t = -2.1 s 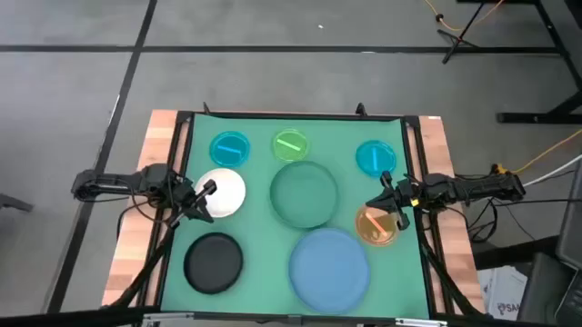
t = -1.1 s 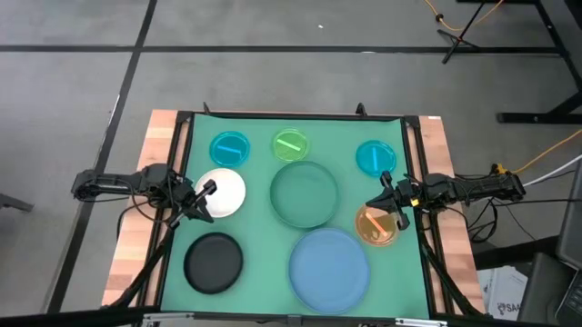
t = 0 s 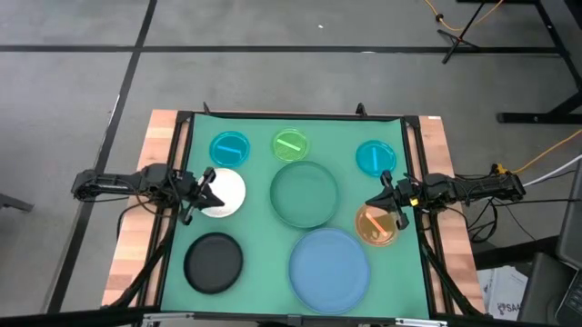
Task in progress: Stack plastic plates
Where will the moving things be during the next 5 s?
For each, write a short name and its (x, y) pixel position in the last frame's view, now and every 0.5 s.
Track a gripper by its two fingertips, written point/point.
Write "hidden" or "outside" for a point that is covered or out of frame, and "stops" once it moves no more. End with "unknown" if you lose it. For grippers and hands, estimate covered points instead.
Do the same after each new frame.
large green plate: (304, 194) (304, 194) (304, 194) (304, 194) (304, 194) (304, 194) (304, 194) (303, 195) (307, 198) (314, 205) (311, 203)
robot's left gripper: (224, 203)/(224, 203) (220, 189)/(220, 189) (227, 186)/(227, 186) (233, 191)/(233, 191) (235, 191)/(235, 191) (236, 190)/(236, 190) (236, 189)/(236, 189) (236, 189)/(236, 189) (234, 187)/(234, 187) (234, 187)/(234, 187) (235, 182)/(235, 182)
robot's right gripper: (366, 205)/(366, 204) (364, 197)/(364, 197) (357, 196)/(357, 196) (347, 204)/(347, 204) (340, 200)/(340, 200) (340, 188)/(342, 184) (334, 186)/(340, 179) (329, 186)/(335, 179) (331, 185)/(333, 180) (331, 177)/(331, 176) (326, 172)/(326, 171)

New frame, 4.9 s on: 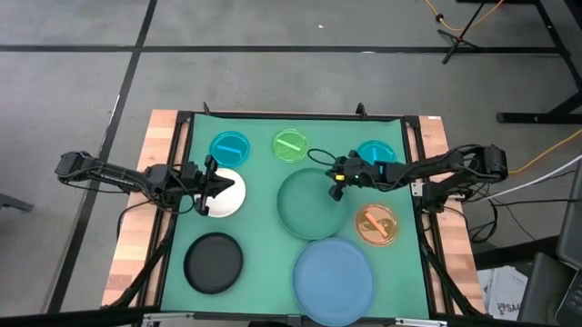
large green plate: (312, 203) (309, 203) (323, 215) (336, 227) (346, 258) (341, 270) (337, 275) stops
robot's left gripper: (235, 182)/(235, 182) (234, 183)/(234, 183) (233, 183)/(233, 183) (236, 182)/(236, 182) (236, 182)/(236, 182) (236, 183)/(236, 183) (235, 187)/(235, 187) (232, 192)/(232, 192) (251, 216)/(251, 216) (261, 242)/(261, 242) (262, 245)/(262, 245)
robot's right gripper: (327, 172)/(327, 172) (323, 170)/(323, 170) (327, 165)/(327, 165) (339, 182)/(339, 182) (339, 217)/(339, 217) (331, 232)/(331, 232) (324, 238)/(324, 238) (334, 239)/(333, 231) (364, 272)/(364, 263) (386, 301)/(388, 295) (364, 318)/(365, 311)

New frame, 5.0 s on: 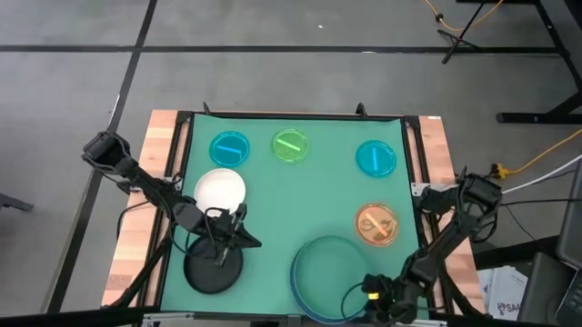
large green plate: (333, 276) (311, 257) (296, 246) (292, 243) (289, 241) stops
large blue plate: (330, 281) (309, 261) (293, 248) (290, 246) (287, 244) stops
robot's left gripper: (262, 245)/(262, 245) (262, 245)/(262, 245) (262, 245)/(262, 245) (267, 234)/(267, 234) (280, 218)/(279, 227) (255, 250)/(254, 257) (252, 278)/(251, 287) (239, 284)/(240, 292) (237, 284)/(239, 292) stops
robot's right gripper: (362, 317)/(364, 310) (340, 289)/(342, 282) (326, 263)/(329, 256) (341, 252)/(343, 245) (331, 247)/(331, 238) (322, 259)/(320, 250) (325, 275)/(322, 265) stops

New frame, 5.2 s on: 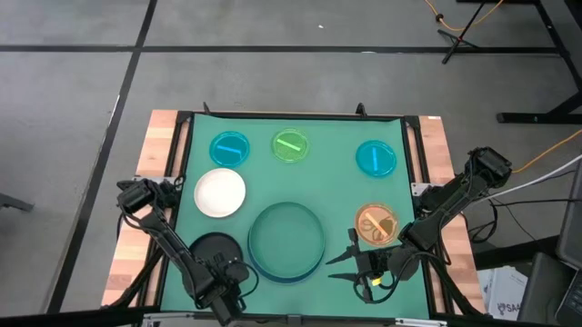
black plate: (215, 262) (216, 260) (218, 255) (216, 249) (213, 244) (213, 244) (213, 244) (212, 242) (213, 238) (218, 237) (224, 236)
robot's left gripper: (234, 281)/(237, 288) (236, 280)/(239, 287) (235, 282)/(235, 284) (225, 275)/(226, 277) (229, 272)/(229, 272) (226, 271)/(228, 276) (224, 265)/(227, 271) (225, 263)/(226, 266) (225, 263)/(226, 264) (223, 263)/(223, 264) (229, 261)/(229, 262)

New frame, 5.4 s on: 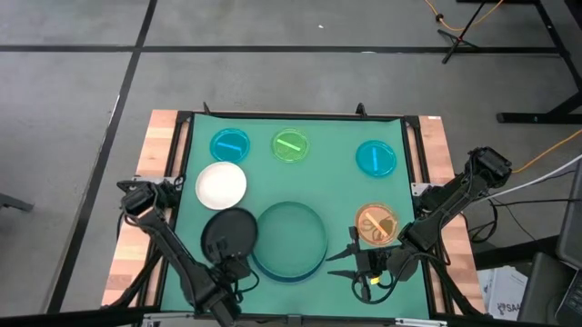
black plate: (229, 236) (243, 235) (256, 235) (275, 236) (286, 237) (289, 238) stops
robot's left gripper: (237, 261)/(237, 262) (252, 261)/(252, 262) (262, 262)/(262, 263) (275, 262)/(275, 263) (285, 265)/(285, 265) (287, 265)/(287, 266) (288, 265)/(288, 265) (285, 266)/(285, 266) (287, 263)/(286, 268) (283, 269)/(283, 274) (270, 266)/(269, 272)

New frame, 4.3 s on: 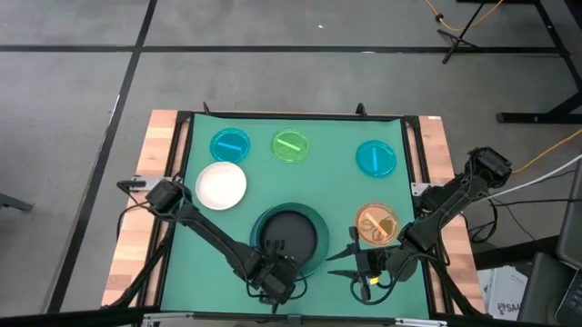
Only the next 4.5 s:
robot's left gripper: (284, 269)/(283, 274) (274, 267)/(274, 272) (263, 261)/(263, 266) (253, 247)/(254, 252) (238, 232)/(239, 237) (237, 229)/(238, 234) (236, 219)/(239, 231) (234, 213)/(236, 224) (216, 209)/(217, 219) (218, 205)/(219, 215)

